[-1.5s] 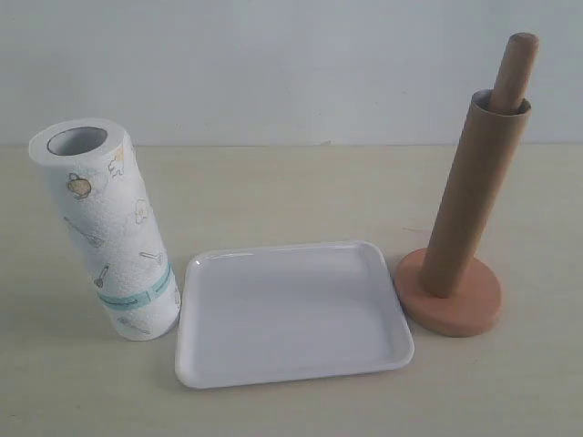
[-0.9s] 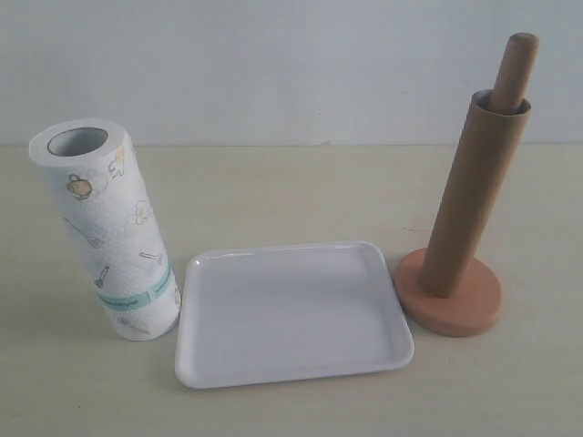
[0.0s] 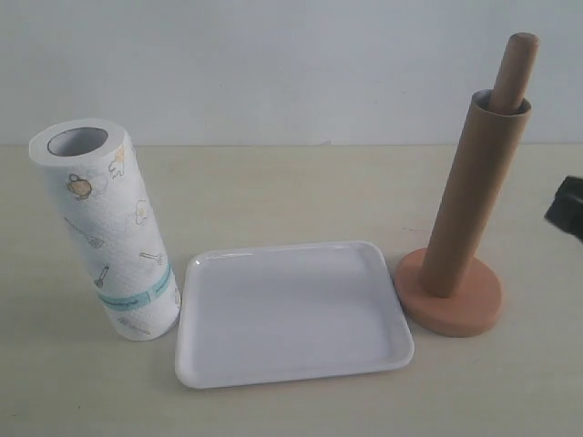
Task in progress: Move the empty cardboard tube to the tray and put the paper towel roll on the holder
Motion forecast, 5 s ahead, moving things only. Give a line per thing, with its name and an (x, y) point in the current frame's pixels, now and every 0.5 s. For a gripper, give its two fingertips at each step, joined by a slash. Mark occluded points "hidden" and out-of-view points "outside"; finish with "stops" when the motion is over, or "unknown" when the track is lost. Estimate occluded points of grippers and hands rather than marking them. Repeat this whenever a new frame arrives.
brown cardboard tube: (472, 195) (472, 195) (472, 195) (472, 195) (479, 168) (512, 69) hidden hidden (257, 44) (259, 59) (260, 81)
robot's right gripper: (562, 190)/(562, 190) (483, 226)/(516, 226) (450, 185)/(535, 181) (429, 198)/(507, 195) (447, 179)/(491, 175) outside outside outside outside (220, 5)/outside (218, 47)/(274, 37)

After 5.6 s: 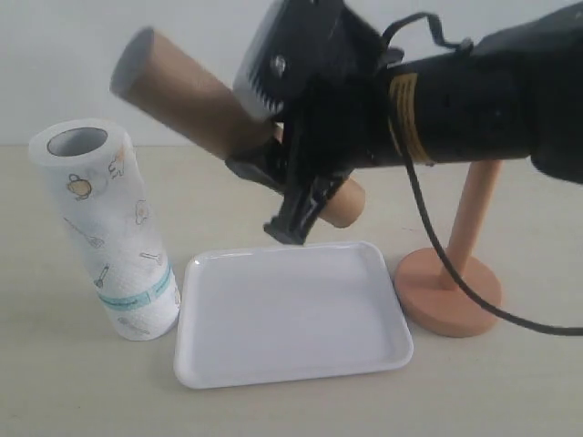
brown cardboard tube: (239, 132) (286, 236) (297, 283) (301, 304) (303, 312) (297, 310) (301, 312) stops
robot's right gripper: (232, 168)/(258, 114) (281, 265)/(293, 212) (287, 315)/(293, 264) (282, 324)/(289, 272) (291, 342)/(297, 293) (275, 339)/(281, 291) (272, 339)/(282, 275) (261, 284)/(283, 218) (251, 116)/(303, 70) (298, 187)/(299, 186) (295, 191)/(297, 191)

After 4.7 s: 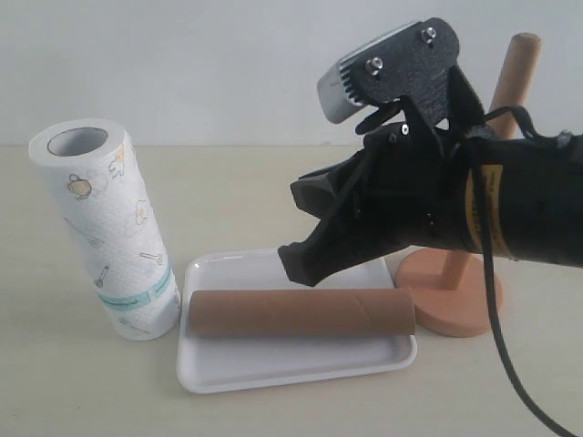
robot's right gripper: (295, 191)/(297, 190) (301, 186)/(303, 185) (362, 230)/(364, 229) (561, 304)/(563, 304) outside outside outside outside outside stops

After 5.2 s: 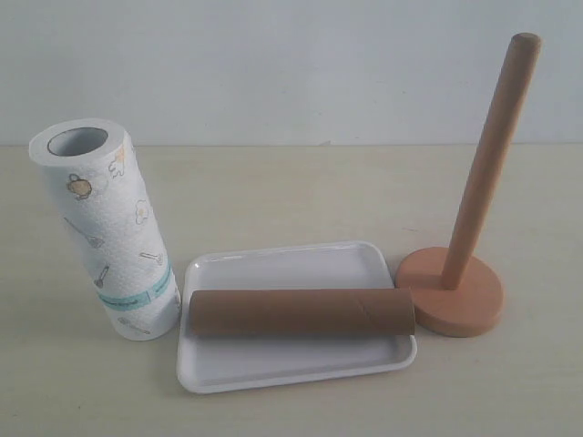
white printed paper towel roll: (110, 229) (110, 229) (110, 229) (110, 229) (110, 229) (110, 229) (110, 229) (109, 227) (108, 225) (105, 179) (98, 69)
robot's left gripper: outside outside outside outside (1, 225)/(5, 226) outside/(49, 231) (27, 208)/(99, 226) (85, 210)/(146, 229) (112, 206)/(167, 222) (119, 204)/(165, 218) (90, 51)/(137, 64)

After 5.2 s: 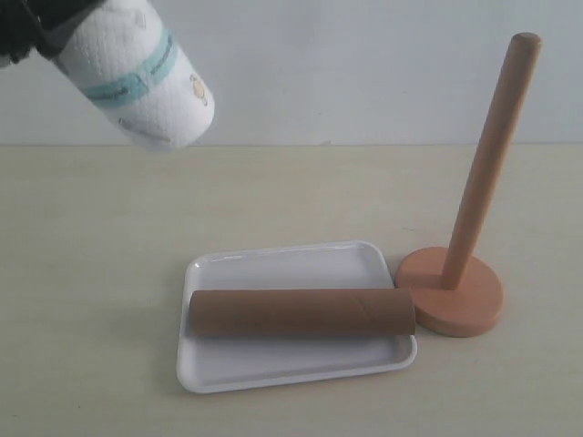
brown cardboard tube: (302, 312) (302, 312) (302, 312) (302, 312) (302, 312) (302, 312) (299, 313) (287, 316) stops
white printed paper towel roll: (96, 25) (236, 7) (323, 5) hidden hidden (514, 40) (496, 109) (477, 162) (476, 167) (472, 181) (469, 195)
white rectangular tray: (295, 317) (295, 317) (295, 317) (295, 317) (295, 317) (295, 317) (291, 318) (277, 320) stops
wooden paper towel holder: (470, 206) (470, 206) (470, 206) (470, 205) (471, 204) (471, 202) (470, 200) (455, 208) stops
robot's left gripper: outside outside outside outside outside outside/(579, 6) (481, 102)/(546, 127) (467, 144)/(526, 176) (470, 164)/(527, 195) (473, 161)/(542, 200) (472, 94)/(555, 132)

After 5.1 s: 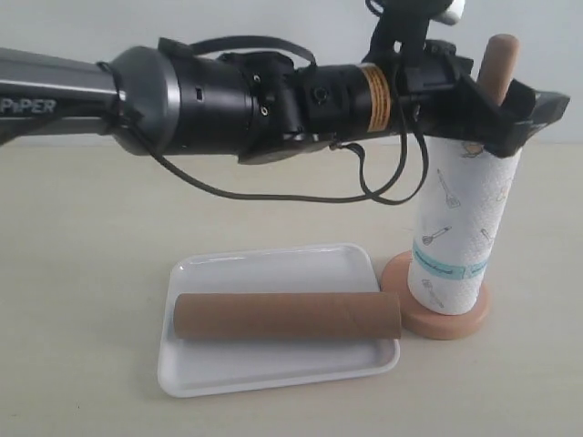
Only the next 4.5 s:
robot's left gripper: (476, 69)/(562, 105) outside outside (227, 60)/(232, 62) (127, 83)/(131, 85) outside outside outside outside outside

